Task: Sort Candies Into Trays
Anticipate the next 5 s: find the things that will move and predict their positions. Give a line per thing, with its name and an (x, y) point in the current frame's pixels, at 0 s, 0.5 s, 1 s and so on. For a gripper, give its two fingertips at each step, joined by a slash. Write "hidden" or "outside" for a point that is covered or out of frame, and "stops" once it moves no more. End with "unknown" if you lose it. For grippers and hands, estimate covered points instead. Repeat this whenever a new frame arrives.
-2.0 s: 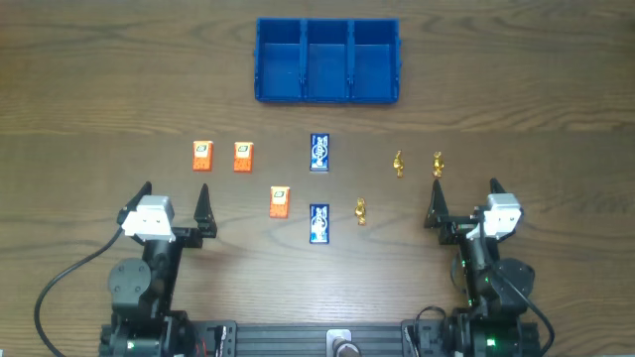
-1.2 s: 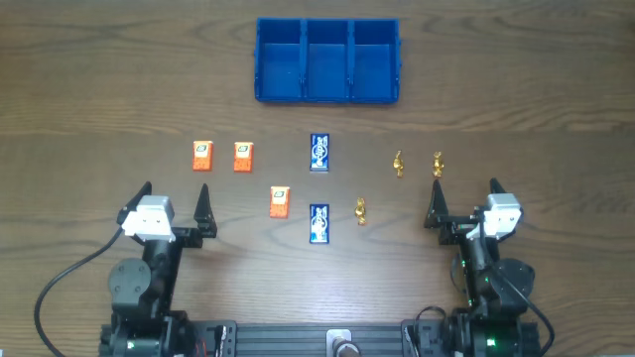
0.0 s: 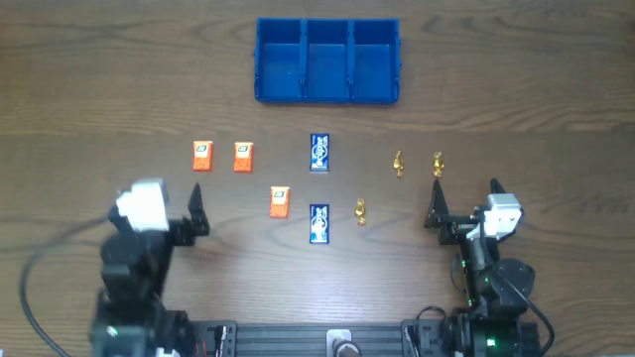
orange Tic Tac box: (202, 156) hidden hidden hidden hidden hidden hidden (276, 76) stops
robot's left gripper: (149, 179)/(203, 181) (177, 141)/(223, 144) (190, 146)/(231, 151) (202, 147)/(216, 149) (224, 75)/(239, 76) (281, 42)/(295, 44) (258, 36)/(302, 37) (237, 132)/(280, 135) (235, 153)/(267, 154) (245, 153)/(259, 153) (271, 18)/(288, 18)

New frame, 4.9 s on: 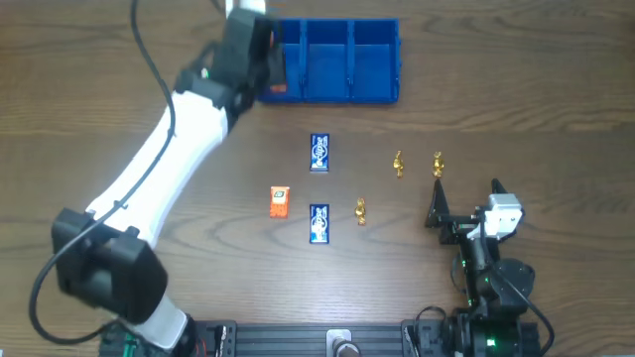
orange Tic Tac box: (280, 202) (280, 202) (280, 202) hidden hidden hidden (274, 61) (276, 72) stops
robot's left gripper: (265, 43)/(282, 43) (275, 44)/(293, 44) (274, 79)/(312, 82) (272, 184)/(305, 187) (282, 190)/(297, 191) (279, 108)/(295, 107) (268, 40)/(284, 39) (265, 34)/(290, 33) (189, 16)/(246, 18) (143, 168)/(200, 171) (162, 178)/(215, 184)

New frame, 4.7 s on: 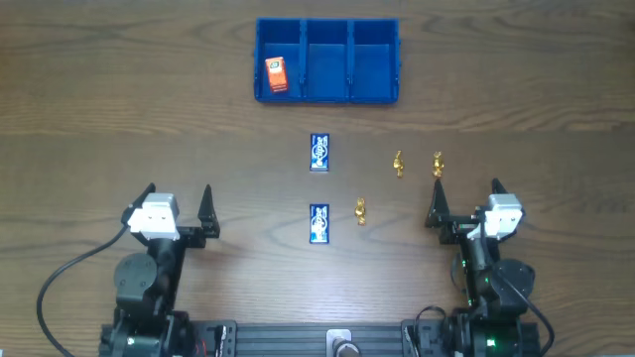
blue Eclipse mint tin: (319, 224) (319, 224) (319, 224) (319, 224) (319, 224) (319, 224) (318, 200) (314, 147) hidden hidden (332, 76)
robot's right gripper: (439, 181)/(491, 180) (439, 181)/(491, 180) (423, 172)/(472, 162) (312, 174)/(356, 169) (294, 229)/(340, 225) (303, 226)/(340, 226) (312, 223)/(324, 223) (304, 161)/(318, 161) (319, 47)/(333, 47) (314, 47)/(344, 47) (293, 95)/(328, 92)

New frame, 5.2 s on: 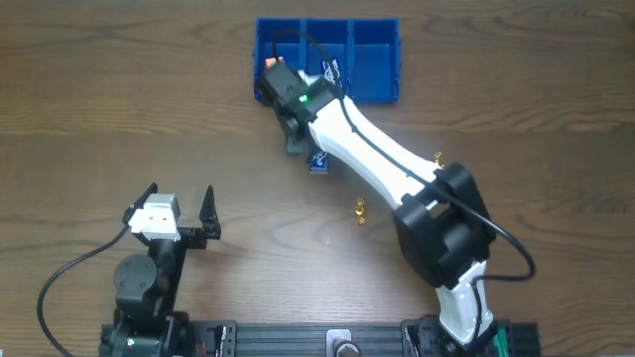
blue Eclipse mint tin: (319, 153) (319, 153) (319, 150) hidden hidden (327, 70) (325, 78) stops
robot's right gripper: (303, 139)/(335, 137) (305, 158)/(334, 157) (316, 154)/(325, 154) (312, 42)/(325, 42) (322, 36)/(335, 36) (315, 37)/(344, 38) (333, 72)/(370, 70) (359, 202)/(387, 202) (345, 210)/(372, 209) (344, 208)/(369, 208) (351, 211)/(368, 211)

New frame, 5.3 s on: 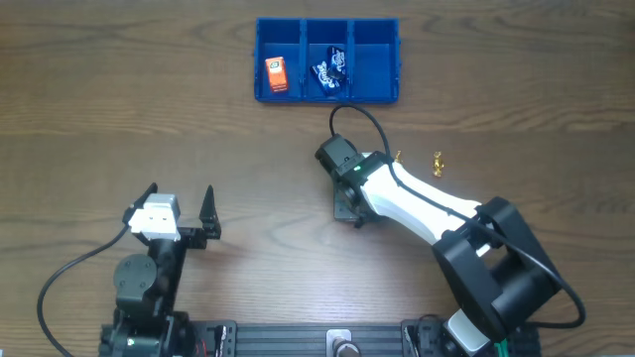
robot's right gripper: (356, 210)/(362, 210) (360, 129)/(368, 130) (377, 52)/(385, 53) (360, 49)/(395, 52) (389, 122)/(424, 124) (390, 163)/(417, 166) (386, 157)/(409, 159) (394, 159)/(401, 160) (398, 98)/(405, 99) (366, 52)/(383, 51) (380, 61)/(413, 61)

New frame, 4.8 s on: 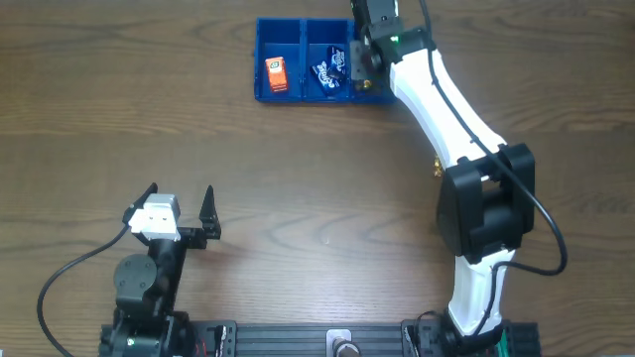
gold-wrapped candy: (438, 165) hidden hidden hidden hidden hidden hidden (362, 76) stops
robot's right gripper: (363, 59)/(387, 58) (428, 118)/(460, 125) (424, 155)/(452, 162) (428, 161)/(452, 168) (436, 160)/(442, 162) (417, 87)/(425, 89) (382, 43)/(389, 44) (365, 41)/(395, 42) (437, 78)/(499, 86) (457, 169)/(510, 176) (459, 175)/(510, 185)

